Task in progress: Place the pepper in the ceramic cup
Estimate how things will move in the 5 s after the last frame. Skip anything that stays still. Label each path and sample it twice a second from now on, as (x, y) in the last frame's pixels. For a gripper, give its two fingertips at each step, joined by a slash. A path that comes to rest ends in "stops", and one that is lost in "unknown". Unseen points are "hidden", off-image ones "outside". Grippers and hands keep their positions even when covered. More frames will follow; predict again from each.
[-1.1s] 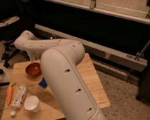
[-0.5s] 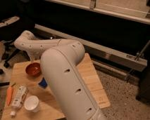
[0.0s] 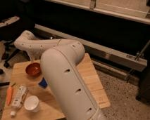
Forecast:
robot's right gripper: (32, 63)/(47, 57) (32, 63)/(47, 57) (32, 63)/(47, 57) (20, 69)/(36, 61) (7, 83)/(24, 72) outside/(12, 80) outside/(12, 82) outside/(17, 83) outside/(16, 85) (0, 98)/(16, 86) (4, 96)/(11, 90)

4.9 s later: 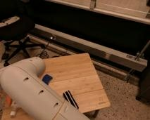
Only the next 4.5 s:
orange pepper: (10, 96) (9, 95) (8, 86) (13, 77) (22, 79) (27, 83) (28, 86) (30, 88) (28, 91) (26, 95)
robot's right gripper: (3, 96)/(12, 90) (7, 93)/(8, 92) (6, 83)/(7, 82) (12, 71)/(13, 70) (21, 73)/(22, 73) (25, 76)/(26, 76) (30, 78)/(31, 77) (27, 83)/(27, 82) (25, 85)/(26, 84) (19, 93)/(22, 88)

